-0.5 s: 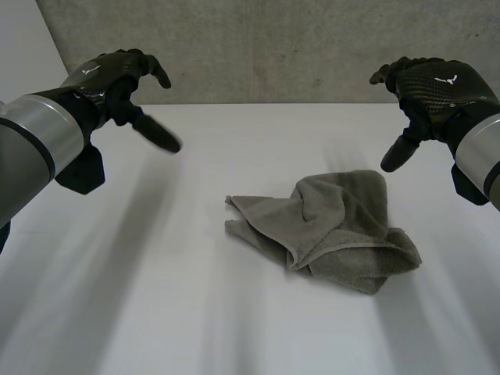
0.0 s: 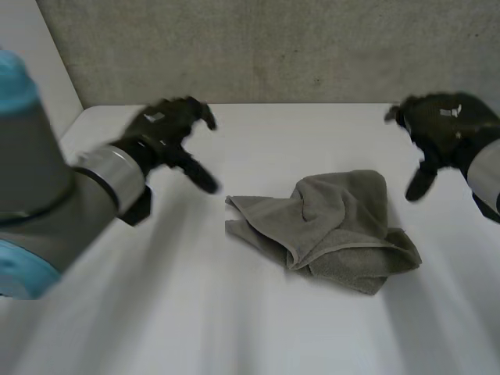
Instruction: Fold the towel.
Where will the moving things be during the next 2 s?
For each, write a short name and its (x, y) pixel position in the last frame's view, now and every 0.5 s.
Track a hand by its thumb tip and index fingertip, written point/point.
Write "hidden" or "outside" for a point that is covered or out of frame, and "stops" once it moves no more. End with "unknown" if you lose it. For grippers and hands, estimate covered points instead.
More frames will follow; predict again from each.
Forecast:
left robot hand: (215, 190)/(213, 128) (242, 218)/(252, 167) (262, 236)/(280, 192) (272, 238)/(294, 196) (278, 240)/(302, 199)
right robot hand: (410, 197)/(387, 119) (402, 237)/(386, 189) (398, 261)/(386, 231) stops

